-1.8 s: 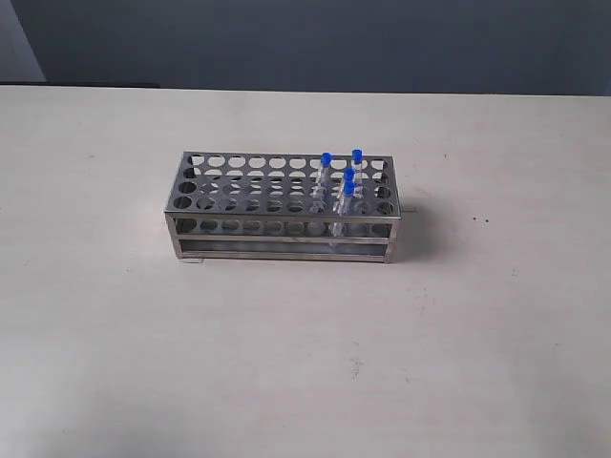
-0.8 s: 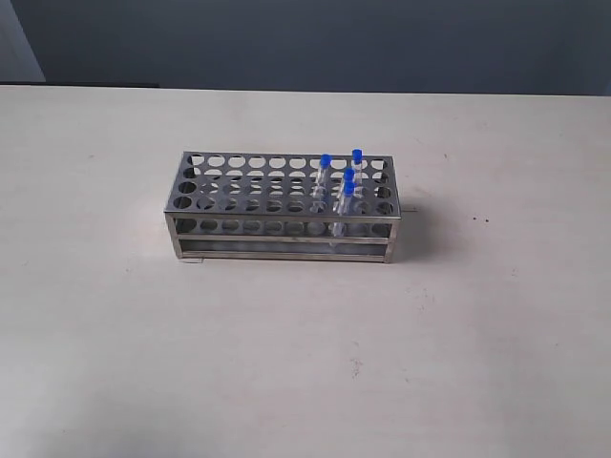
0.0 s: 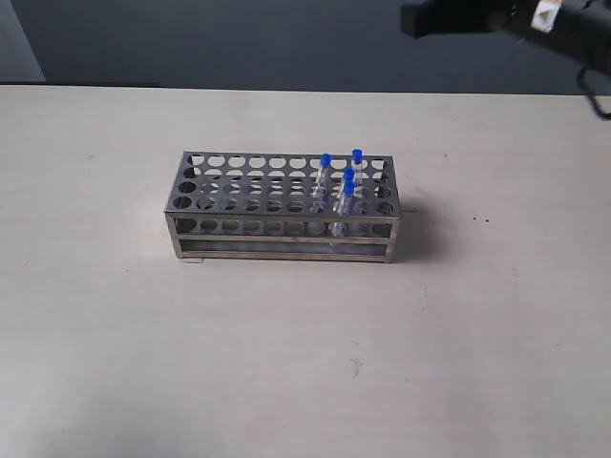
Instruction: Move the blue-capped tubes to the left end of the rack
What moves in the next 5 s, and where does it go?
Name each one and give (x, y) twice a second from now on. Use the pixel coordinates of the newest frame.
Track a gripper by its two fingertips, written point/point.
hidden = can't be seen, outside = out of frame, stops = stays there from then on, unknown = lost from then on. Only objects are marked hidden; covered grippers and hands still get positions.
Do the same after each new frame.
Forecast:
blue-capped test tube: (357, 178) (357, 178) (357, 178) hidden hidden (335, 74) hidden (192, 125) (192, 130) (193, 146) (194, 156)
robot's right gripper: outside (343, 86)/(368, 73) (336, 128)/(358, 115) (330, 145)/(351, 131) (335, 161)/(350, 151) (347, 98)/(355, 92) (195, 29)/(204, 21) (159, 73)/(167, 67) (166, 87)/(174, 82) (165, 102)/(173, 96) (166, 123)/(173, 116)

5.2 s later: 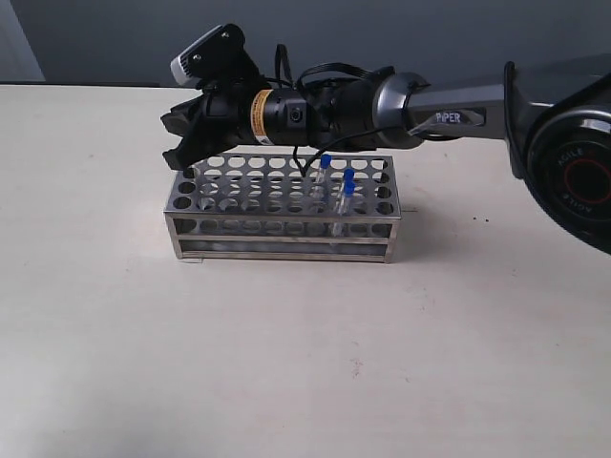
blue-capped test tube: (194, 156) (194, 164) (196, 172) stops
robot's right gripper: (166, 123)/(173, 117) (160, 131)/(170, 123) (154, 142)/(175, 124) (261, 50)/(287, 35) (347, 175)/(370, 158) (351, 204)/(374, 190) (339, 189)/(370, 173) (337, 198)/(367, 183) (338, 198)/(369, 184) (338, 197)/(368, 183) (331, 203)/(360, 186)

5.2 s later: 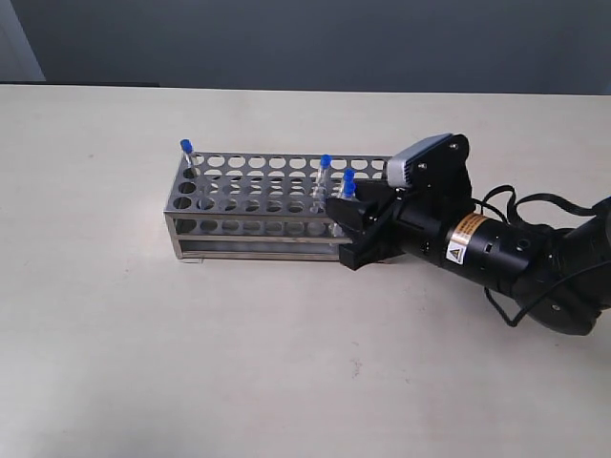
blue-capped test tube: (341, 216) (337, 217) (335, 218) (334, 218) (336, 215) (336, 183) (247, 147) (181, 132) (186, 150) (194, 170) (197, 178)
robot's right gripper: (327, 205)/(356, 187) (331, 200)/(343, 193) (330, 201)/(344, 192) (312, 194)/(335, 175) (322, 206)/(338, 194) (324, 177)/(334, 170) (214, 95)/(225, 85) (165, 114)/(175, 105) (176, 140)/(186, 132) (173, 146)/(192, 131) (210, 74)/(234, 59)

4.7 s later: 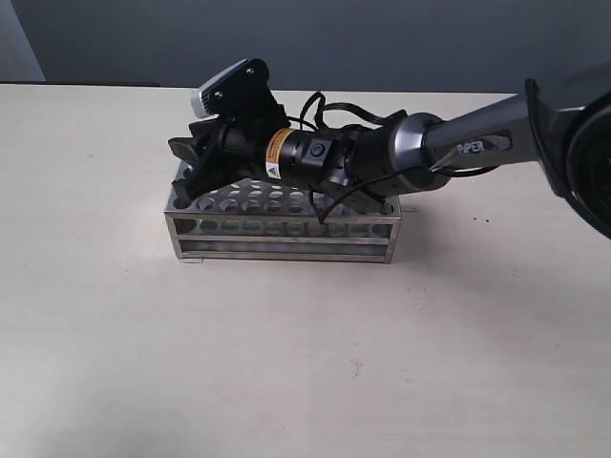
blue-capped test tube: (342, 199) (342, 199) (342, 199) (342, 199) (342, 199) (339, 139) (322, 87) (246, 128) (185, 161) (189, 174) hidden
robot's right gripper: (175, 145)/(196, 129) (272, 65)/(297, 50) (347, 152)/(372, 139) (332, 165)/(355, 154) (331, 186)/(352, 175) (334, 172)/(344, 167) (300, 44)/(312, 37) (180, 107)/(190, 99) (170, 140)/(180, 131) (174, 156)/(183, 148) (167, 163)/(188, 145)

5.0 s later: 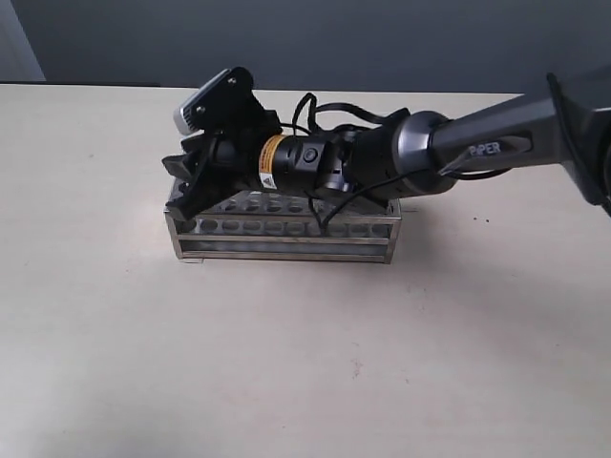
blue-capped test tube: (320, 185) (320, 185) (320, 185) (320, 185) (320, 163) (242, 129) (185, 150) (182, 193) (183, 211) stops
robot's right gripper: (167, 163)/(188, 145) (219, 59)/(248, 38) (315, 134)/(341, 122) (312, 155)/(337, 144) (319, 165)/(328, 161) (228, 71)/(239, 63) (165, 137)/(175, 128) (175, 182)/(184, 174) (155, 201)/(176, 179) (185, 28)/(186, 27) outside

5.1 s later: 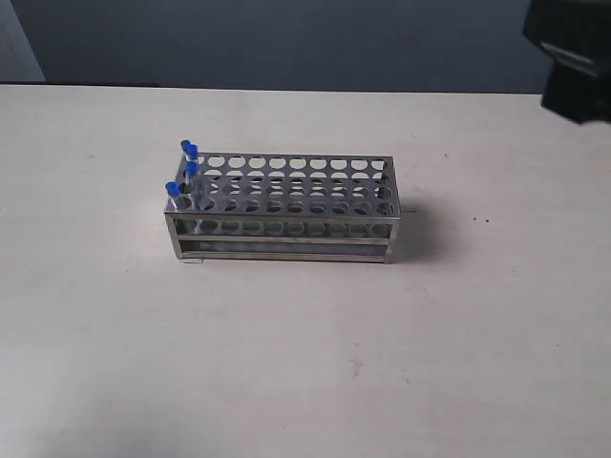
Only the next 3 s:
robot's right gripper: (539, 8)/(539, 8) outside outside outside outside stops

